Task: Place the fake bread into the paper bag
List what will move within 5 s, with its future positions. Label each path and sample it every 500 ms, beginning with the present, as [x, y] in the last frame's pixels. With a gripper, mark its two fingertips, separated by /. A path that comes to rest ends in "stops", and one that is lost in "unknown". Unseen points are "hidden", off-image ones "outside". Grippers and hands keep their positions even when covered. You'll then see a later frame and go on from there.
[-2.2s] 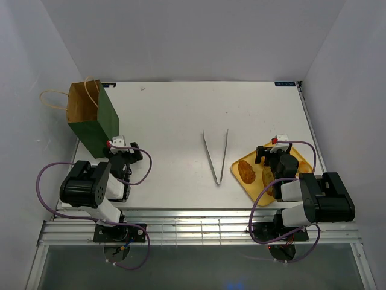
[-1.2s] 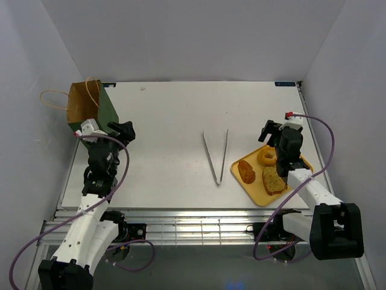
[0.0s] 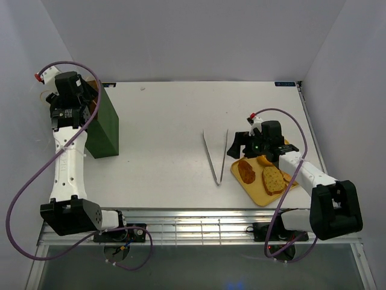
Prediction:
green paper bag: [95, 118] [95, 118] [100, 119] [113, 118] [126, 116] [129, 116] [129, 115] [130, 115] [137, 117] [143, 118] [142, 118]
metal tongs: [217, 157] [217, 157] [217, 157] [217, 157] [216, 157] [216, 156] [217, 152] [223, 144] [246, 148] [266, 153] [267, 157]
robot's left gripper: [73, 105]/[88, 90] [87, 102]/[97, 92] [100, 95]/[100, 95] [118, 95]/[118, 95] [138, 98]/[138, 98] [136, 103]/[145, 95] [136, 96]/[143, 91] [141, 96]/[146, 92] [149, 93]/[150, 92] [161, 93]/[162, 93] [160, 96]/[169, 89]
robot's right gripper: [228, 152]/[242, 151] [211, 154]/[226, 151] [208, 160]/[224, 155] [210, 162]/[227, 158] [206, 161]/[224, 157] [208, 159]/[223, 157] [211, 154]/[222, 153] [217, 144]/[228, 144] [240, 145]/[252, 146] [261, 154]/[274, 156] [261, 160]/[274, 162]

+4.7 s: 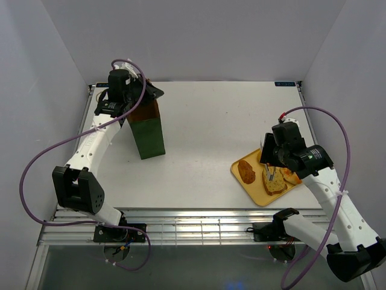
metal tongs: [269, 156] [266, 157] [264, 158] [264, 160] [266, 161] [263, 158] [230, 155] [196, 139] [180, 130] [167, 121] [165, 111]
orange ring-shaped bread: [267, 156] hidden hidden hidden hidden [261, 143] [206, 134] [160, 123] [147, 115] [135, 108] [138, 98]
robot's left gripper: [162, 93]/[163, 92] [156, 98]/[169, 89] [138, 101]/[153, 90] [120, 111]/[137, 99] [113, 124]/[132, 111] [110, 128]/[128, 115] [104, 137]/[123, 124] [101, 130]/[120, 115] [81, 125]/[95, 108] [92, 114]/[105, 98] [98, 112]/[109, 97]
robot's right gripper: [263, 157]/[276, 159] [259, 161]/[271, 163] [256, 162]/[267, 163] [256, 164]/[265, 165] [262, 166]/[265, 167] [260, 160]/[263, 160] [227, 155]/[230, 154] [193, 143]/[194, 141] [174, 128]/[175, 126] [164, 124]/[166, 123] [163, 114]/[165, 113]

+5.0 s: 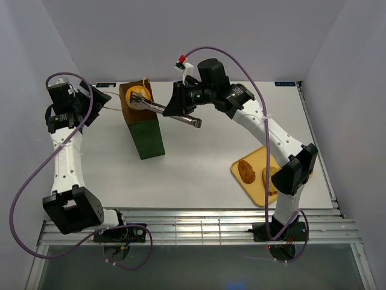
metal tongs: [165, 111] [164, 110] [178, 114] [219, 142] [255, 175] [256, 178] [256, 182] [257, 178] [241, 165] [214, 166] [183, 164]
brown oblong pastry: [246, 172] [246, 172] [246, 172] [246, 172] [246, 172] [246, 172] [246, 172] [246, 165] [219, 153] [180, 160] [142, 165]
robot's left gripper: [98, 113]/[109, 97] [99, 111]/[110, 95] [102, 114]/[113, 98] [100, 113]/[112, 98] [100, 116]/[112, 101] [102, 118]/[114, 103] [103, 119]/[114, 104] [103, 119]/[115, 104] [102, 118]/[114, 104] [101, 118]/[113, 104] [93, 120]/[106, 105]
robot's right gripper: [163, 114]/[165, 113] [161, 112]/[165, 111] [164, 114]/[170, 112] [217, 136]/[225, 132] [252, 175]/[262, 174] [252, 179]/[264, 178] [250, 184]/[262, 182] [252, 183]/[260, 182] [242, 159]/[248, 158] [210, 165]/[213, 162] [182, 176]/[184, 172]

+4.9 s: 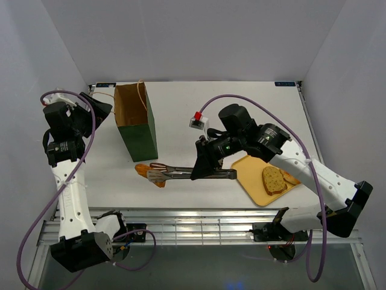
metal tongs: [192, 173] [158, 140] [152, 124] [153, 119] [152, 116] [159, 116] [173, 116] [216, 120] [246, 125] [257, 130] [261, 138]
brown oblong pastry: [150, 175] [120, 136] [121, 115] [126, 106] [136, 111] hidden hidden hidden hidden hidden hidden
robot's left gripper: [97, 120]/[110, 105] [82, 126]/[94, 108] [72, 130]/[82, 110] [75, 132]/[85, 112] [81, 135]/[90, 115] [82, 133]/[91, 114] [85, 133]/[94, 115] [88, 133]/[97, 116] [92, 132]/[101, 115] [94, 131]/[103, 114] [100, 131]/[109, 115]
robot's right gripper: [190, 177]/[192, 173] [154, 146]/[156, 142] [150, 127]/[156, 123] [151, 123]/[158, 117] [148, 121]/[157, 115] [149, 122]/[158, 116] [165, 119]/[175, 113] [206, 126]/[217, 118] [240, 125]/[254, 121] [251, 134]/[265, 132] [257, 147]/[270, 146]

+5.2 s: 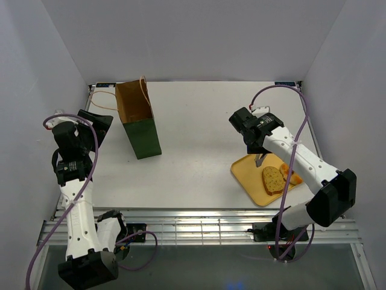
metal tongs: [262, 142] [264, 149] [266, 152] [264, 147] [275, 147] [275, 150] [269, 161] [269, 167] stops
robot's left gripper: [102, 133]/[111, 117] [106, 133]/[114, 117] [108, 133]/[116, 117] [107, 137]/[118, 122] [113, 136]/[124, 123] [116, 137]/[126, 124] stops
robot's right gripper: [259, 151]/[271, 150] [262, 158]/[273, 158] [263, 159]/[274, 160] [260, 154]/[272, 154] [272, 154]/[284, 156] [269, 159]/[281, 161] [260, 170]/[272, 170] [261, 175]/[272, 175] [262, 177]/[272, 177] [263, 177]/[270, 177] [264, 177]/[268, 177]

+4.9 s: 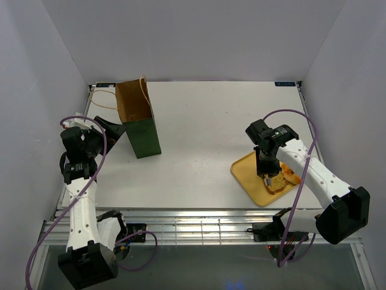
metal tongs: [268, 170] [269, 168] [268, 166] [263, 160] [254, 152] [231, 147] [190, 138] [156, 120] [144, 107] [149, 106] [152, 108]
seeded bread slice: [275, 180] [274, 176] [271, 169] [263, 155] [249, 143] [213, 138] [159, 127] [120, 105] [112, 90] [121, 92] [126, 98]
robot's left gripper: [115, 139]/[125, 126] [115, 139]/[125, 127] [116, 144]/[126, 131] [110, 148]/[121, 133] [104, 144]/[115, 128] [102, 143]/[114, 127] [91, 140]/[106, 124] [84, 145]/[99, 128] [82, 147]/[97, 129] [82, 143]/[97, 126] [86, 143]/[101, 126]
robot's right gripper: [263, 177]/[269, 177] [263, 175]/[267, 175] [265, 171]/[269, 171] [258, 162]/[261, 161] [253, 153]/[256, 153] [231, 149]/[233, 148] [187, 144]/[189, 142] [152, 118]/[153, 116] [143, 107]/[145, 105] [150, 110]/[151, 108] [151, 111]/[153, 110]

